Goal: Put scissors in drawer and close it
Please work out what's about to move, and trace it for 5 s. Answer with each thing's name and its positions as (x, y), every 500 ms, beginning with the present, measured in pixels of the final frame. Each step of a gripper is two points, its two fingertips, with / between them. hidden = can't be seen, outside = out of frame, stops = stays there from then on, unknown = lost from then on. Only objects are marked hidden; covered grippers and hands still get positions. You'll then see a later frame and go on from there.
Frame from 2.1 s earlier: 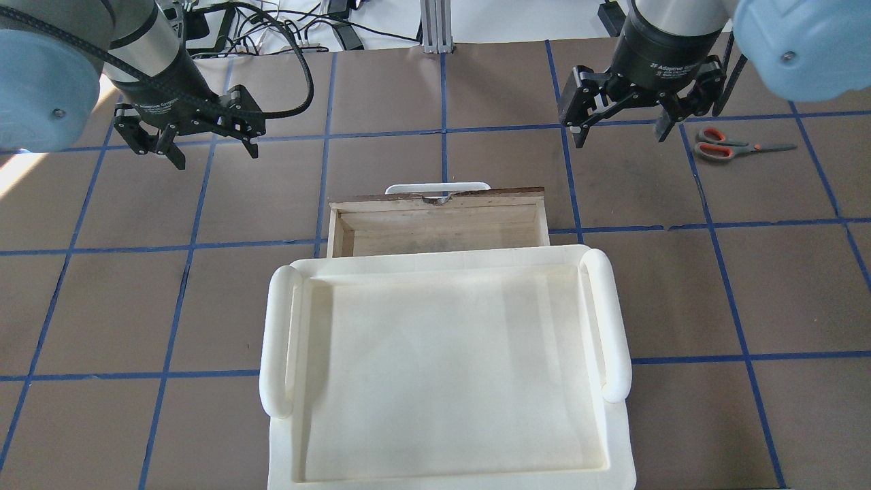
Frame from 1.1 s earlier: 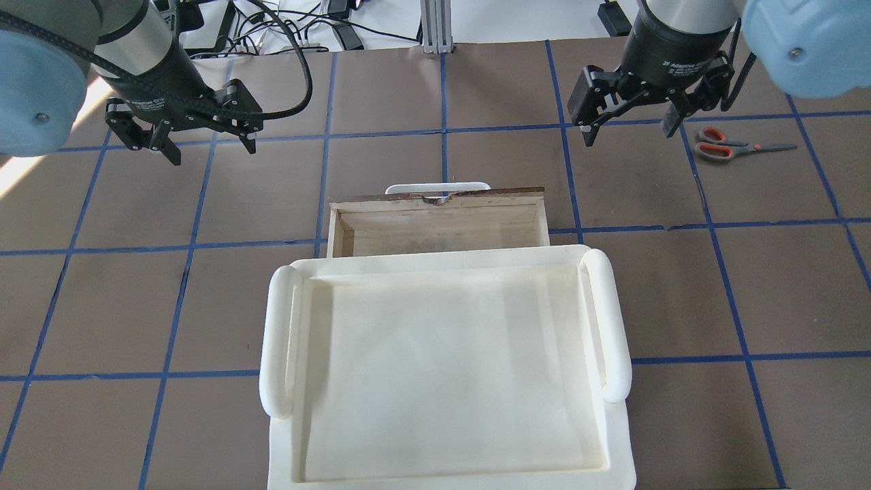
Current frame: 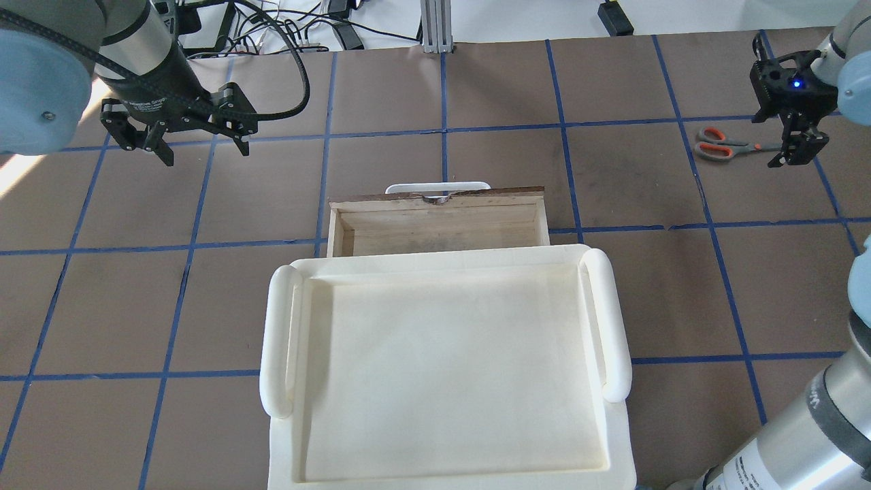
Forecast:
orange-handled scissors: (735, 146) (735, 146) (735, 146) (735, 146) (736, 149) (742, 145) (756, 119) (706, 92) (558, 123) (462, 186) (433, 227)
robot's left gripper: (174, 160)/(243, 151) (174, 161)/(243, 152) (175, 161)/(244, 152) (180, 151)/(247, 141) (201, 148)/(265, 135) (192, 147)/(257, 134) (184, 153)/(251, 141) (189, 158)/(256, 146) (191, 165)/(257, 153) (190, 169)/(257, 157) (189, 173)/(256, 162)
robot's right gripper: (777, 159)/(763, 117) (756, 170)/(739, 132) (750, 163)/(736, 125) (749, 163)/(735, 125) (753, 164)/(740, 130) (751, 155)/(745, 140) (767, 125)/(762, 108) (725, 96)/(721, 77) (567, 140)/(567, 119) (468, 209)/(469, 186) (448, 245)/(450, 223)

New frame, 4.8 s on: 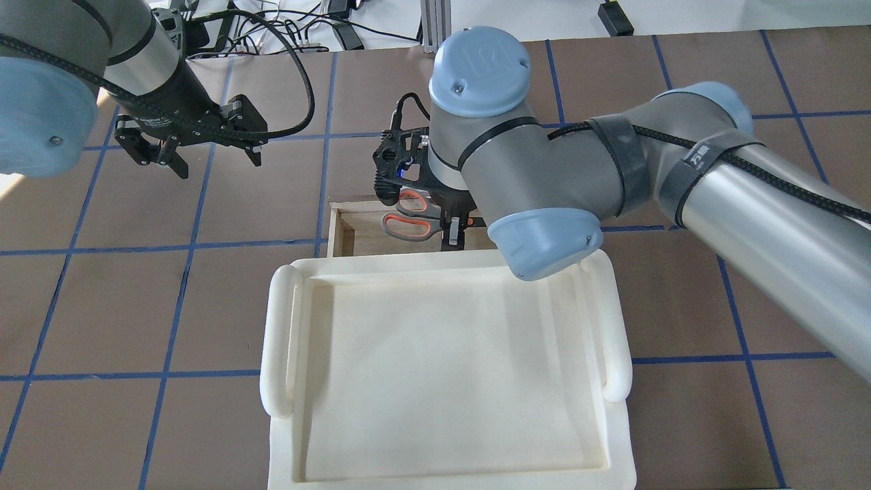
orange-handled scissors: (437, 222) (427, 235) (422, 244) stops
robot's left gripper: (189, 173)/(256, 161) (188, 174)/(256, 163) (187, 177)/(255, 166) (188, 176)/(256, 164) (188, 175)/(255, 163) (182, 176)/(250, 164) (189, 177)/(255, 165) (200, 164)/(267, 154) (254, 145)/(319, 136) (325, 151)/(382, 141) (369, 170)/(421, 160)
robot's right gripper: (453, 235)/(455, 213) (444, 252)/(446, 231) (441, 257)/(443, 235) (436, 254)/(441, 200) (489, 182)/(501, 126) (597, 143)/(639, 101) (621, 124)/(693, 104) (633, 115)/(715, 106) (617, 99)/(697, 94) (628, 101)/(711, 100) (629, 104)/(712, 105)

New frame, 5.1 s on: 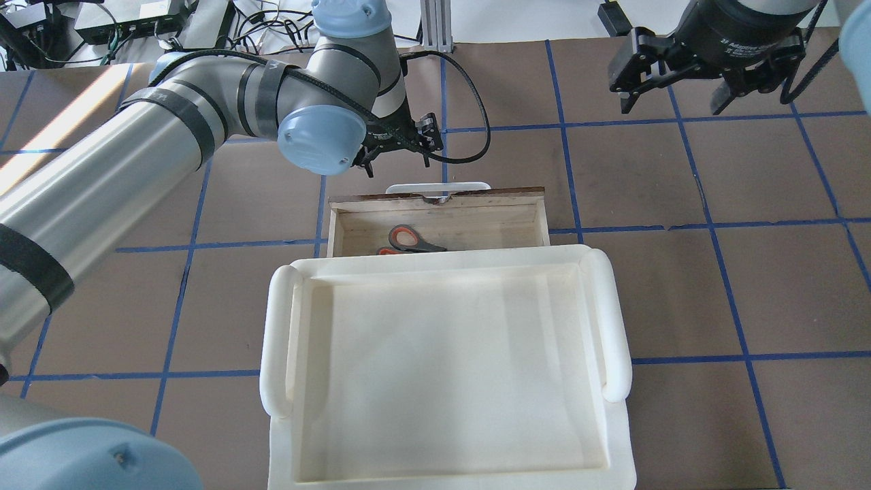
orange-handled scissors: (421, 248) (421, 248) (421, 248) (421, 249) (420, 259) (419, 268) hidden hidden hidden hidden hidden
wooden drawer with white handle: (438, 235) (438, 235) (438, 235) (438, 237) (438, 247) (437, 257) (440, 270) (442, 281) stops
robot's left gripper: (373, 172)/(424, 163) (386, 186)/(436, 176) (390, 194)/(439, 184) (389, 203)/(440, 193) (387, 214)/(438, 202) (383, 226)/(435, 214) (389, 242)/(441, 232) (390, 256)/(443, 246) (388, 240)/(441, 230) (393, 226)/(445, 215) (394, 243)/(447, 234)

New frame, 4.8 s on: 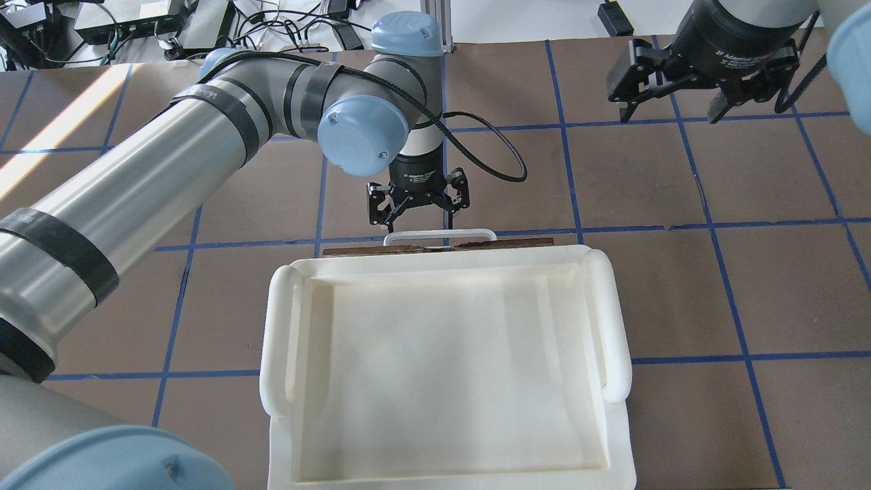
robot's left gripper: (393, 237)/(446, 227) (392, 254)/(446, 246) (394, 266)/(449, 259) (394, 271)/(449, 265) (390, 271)/(445, 265) (384, 232)/(439, 224) (341, 152)/(396, 140) (260, 104)/(320, 95) (180, 103)/(248, 101) (172, 139)/(241, 136) (169, 145)/(239, 141)

